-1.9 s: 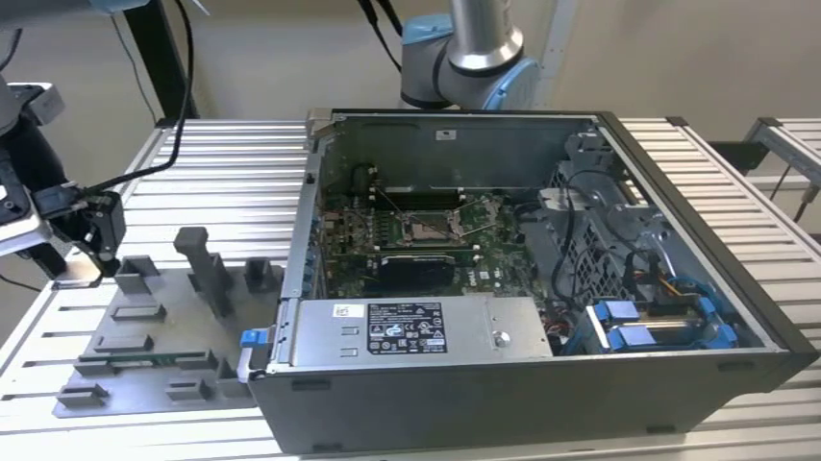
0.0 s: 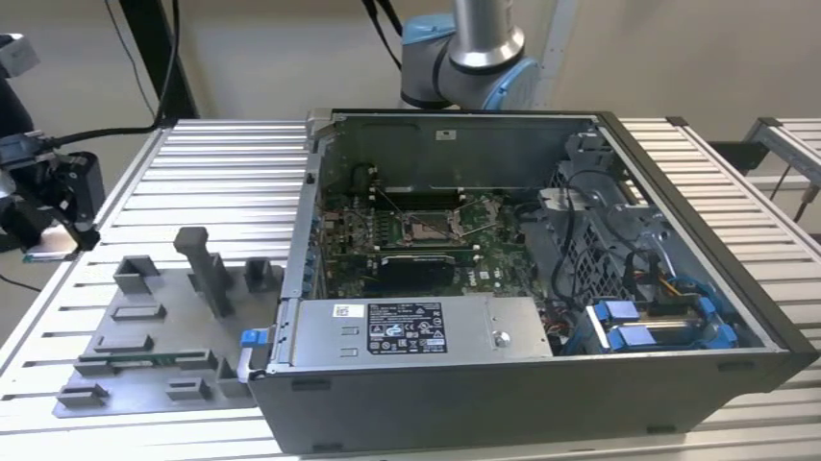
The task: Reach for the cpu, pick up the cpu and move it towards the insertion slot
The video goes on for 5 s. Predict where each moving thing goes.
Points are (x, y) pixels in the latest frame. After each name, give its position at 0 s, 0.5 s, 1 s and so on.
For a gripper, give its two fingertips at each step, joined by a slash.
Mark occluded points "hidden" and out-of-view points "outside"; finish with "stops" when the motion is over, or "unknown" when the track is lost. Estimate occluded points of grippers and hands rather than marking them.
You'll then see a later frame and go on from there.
square CPU chip: (53, 243) (43, 233) (33, 223) (25, 214) (21, 207) (19, 205) (19, 205) (22, 205) (38, 204) (56, 203) (76, 202)
gripper: (74, 242)/(74, 242) (66, 233)/(66, 233) (58, 223)/(58, 223) (49, 213)/(49, 213) (44, 206)/(44, 206) (44, 206)/(44, 206) (44, 206)/(44, 206) (45, 206)/(45, 206) (57, 206)/(57, 206) (78, 205)/(78, 205) (97, 204)/(97, 204)

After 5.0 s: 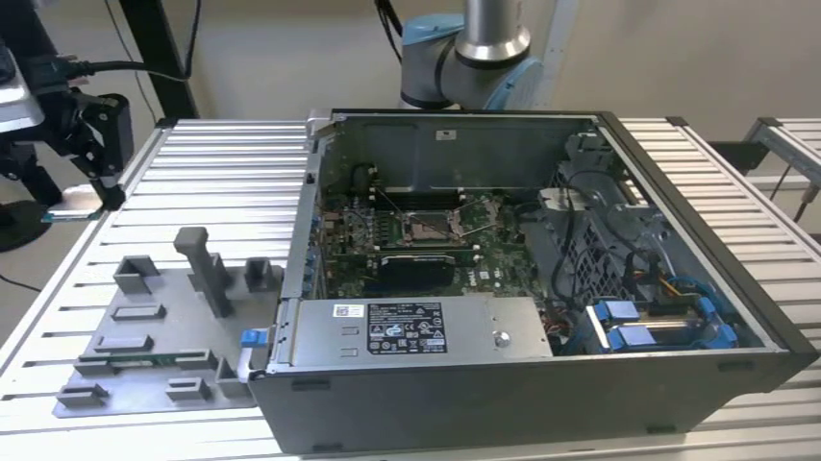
square CPU chip: (76, 202) (96, 202) (116, 201) (136, 201) (158, 200) (178, 199) (198, 199) (215, 198) (235, 197) (255, 197) (273, 196)
gripper: (97, 204)/(97, 204) (116, 204)/(116, 204) (136, 203)/(136, 203) (157, 203)/(157, 203) (176, 202)/(176, 202) (195, 202)/(195, 202) (215, 201)/(215, 201) (233, 201)/(233, 201) (251, 200)/(251, 200) (269, 200)/(269, 200) (286, 199)/(286, 199)

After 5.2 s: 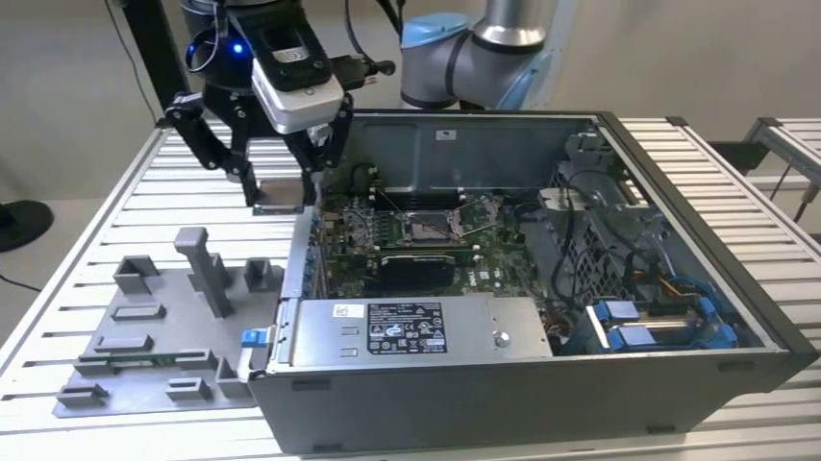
square CPU chip: (280, 196) (293, 196) (309, 195) (327, 194) (342, 193) (357, 193) (371, 192) (383, 192) (393, 192) (405, 192) (421, 191)
gripper: (292, 199)/(292, 199) (308, 199)/(308, 199) (324, 198)/(324, 198) (339, 198)/(339, 198) (353, 197)/(353, 197) (367, 197)/(367, 197) (382, 197)/(382, 197) (392, 196)/(392, 196) (400, 196)/(400, 196) (412, 196)/(412, 196) (433, 195)/(433, 195)

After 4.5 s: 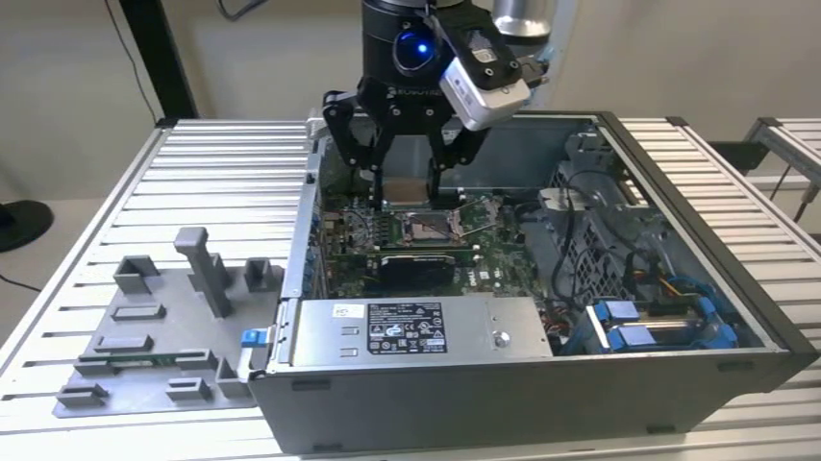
square CPU chip: (405, 192) (421, 191) (446, 191) (459, 191) (465, 190) (467, 190) (466, 187) (465, 185) (465, 182) (462, 176) (459, 169)
gripper: (412, 196)/(412, 196) (433, 195)/(433, 195) (451, 195)/(451, 195) (466, 194)/(466, 194) (472, 194)/(472, 194) (472, 194)/(472, 194) (473, 194)/(473, 194) (472, 193)/(472, 193) (471, 188)/(471, 188) (468, 182)/(468, 182) (465, 175)/(465, 175)

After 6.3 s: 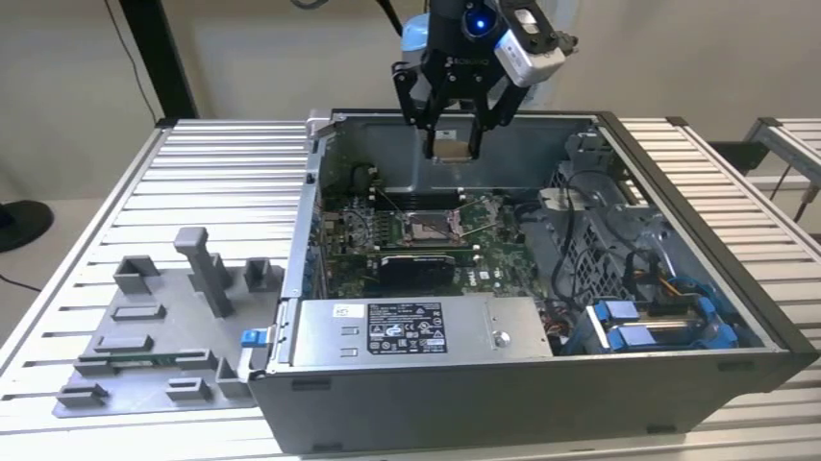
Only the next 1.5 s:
square CPU chip: (452, 151) (449, 144) (447, 136) (445, 132)
gripper: (457, 155)/(457, 155) (454, 147)/(454, 147) (451, 140)/(451, 140) (449, 134)/(449, 134)

